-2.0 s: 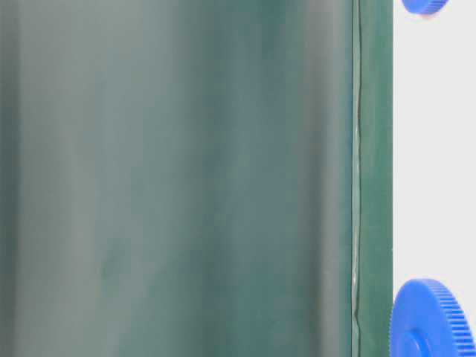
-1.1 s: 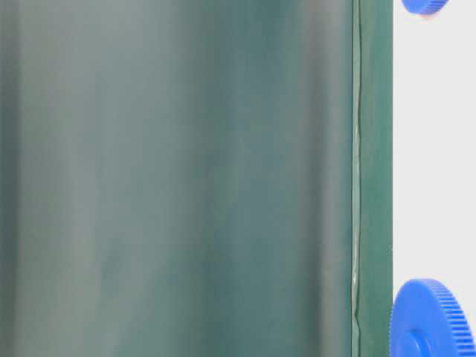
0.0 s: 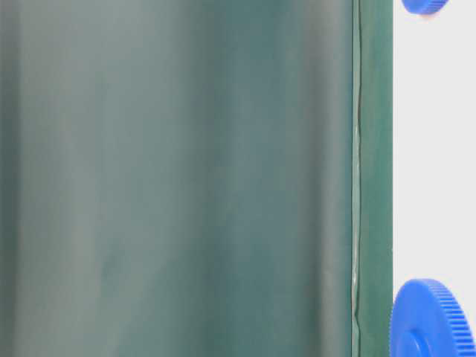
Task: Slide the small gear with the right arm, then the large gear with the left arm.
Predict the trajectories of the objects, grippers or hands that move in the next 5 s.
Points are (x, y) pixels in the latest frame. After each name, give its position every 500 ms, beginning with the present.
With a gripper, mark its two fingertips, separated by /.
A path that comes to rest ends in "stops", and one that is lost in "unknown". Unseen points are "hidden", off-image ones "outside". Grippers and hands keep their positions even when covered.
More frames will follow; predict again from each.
small blue gear: (425, 4) (425, 4) (425, 4) (425, 6) (430, 27) (431, 165) (433, 239) (434, 244) (423, 201) (416, 86) (420, 11)
large blue gear: (431, 330) (431, 330) (431, 330) (431, 330) (431, 330) (430, 335) (429, 339) stops
right gripper: outside outside outside outside (408, 28)/(406, 25) (407, 167)/(405, 164) (409, 244)/(406, 241) (410, 250)/(407, 248) (400, 205)/(397, 203) (394, 90)/(391, 88) outside

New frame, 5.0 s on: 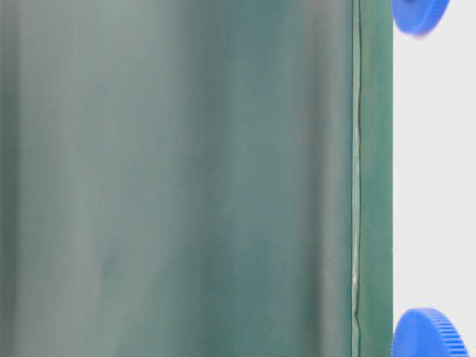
small blue gear: (420, 10) (419, 1) stops
large blue gear: (429, 341) (429, 341) (429, 341) (429, 341) (429, 341) (429, 341) (429, 341) (429, 339) (429, 333) (429, 298) (427, 158)
left gripper: outside outside outside outside outside outside outside outside outside (405, 315)/(402, 313) (402, 154)/(399, 152)

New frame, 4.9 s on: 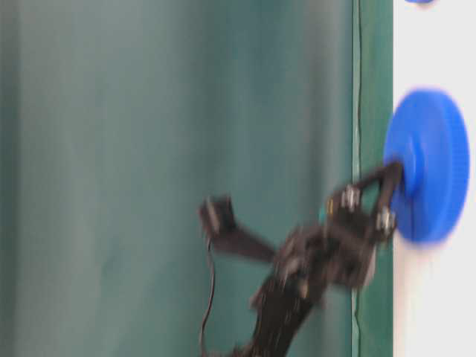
large blue gear: (426, 167) (431, 116) (436, 65) (437, 69) (431, 166) (423, 306) (425, 330) (425, 342) stops
left gripper: (402, 164)/(399, 161) (406, 107)/(403, 104) (411, 50)/(407, 47) (411, 59)/(407, 56) (406, 163)/(402, 161) (399, 295)/(396, 293) outside outside outside outside outside

